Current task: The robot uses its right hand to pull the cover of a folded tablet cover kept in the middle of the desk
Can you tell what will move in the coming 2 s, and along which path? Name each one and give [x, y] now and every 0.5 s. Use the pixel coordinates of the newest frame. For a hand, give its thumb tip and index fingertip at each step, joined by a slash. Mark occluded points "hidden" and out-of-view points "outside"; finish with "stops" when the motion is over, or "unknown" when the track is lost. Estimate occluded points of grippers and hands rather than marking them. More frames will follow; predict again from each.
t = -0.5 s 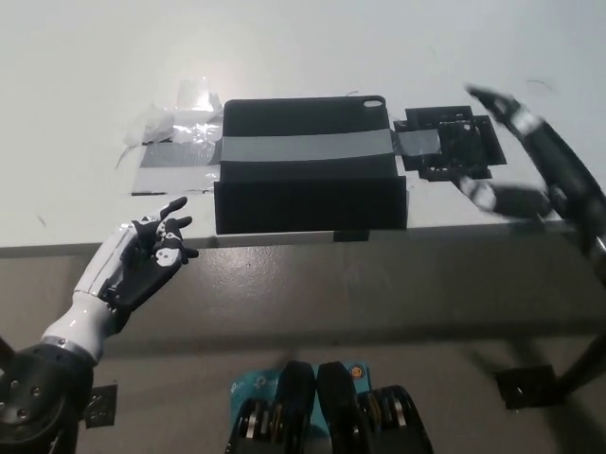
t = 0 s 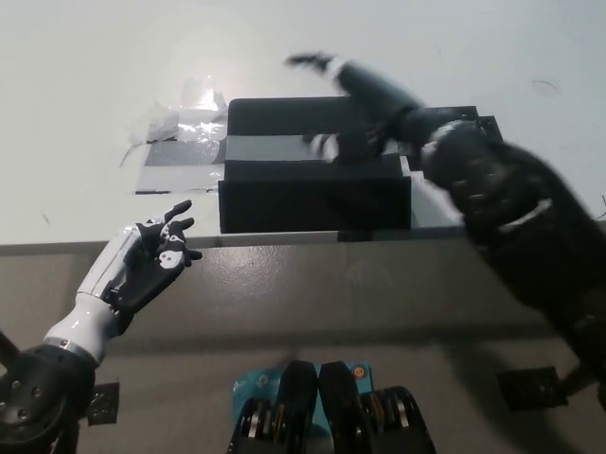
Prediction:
black tablet cover: [312, 166] [312, 166] [312, 166] [310, 177] [314, 191]
left robot hand: [174, 224]/[190, 202] [176, 223]/[193, 201] [177, 214]/[194, 193] stops
right robot hand: [304, 140]/[286, 61] [331, 234]/[304, 174] [344, 235]/[318, 176] [341, 271]/[323, 213] [350, 320]/[335, 259]

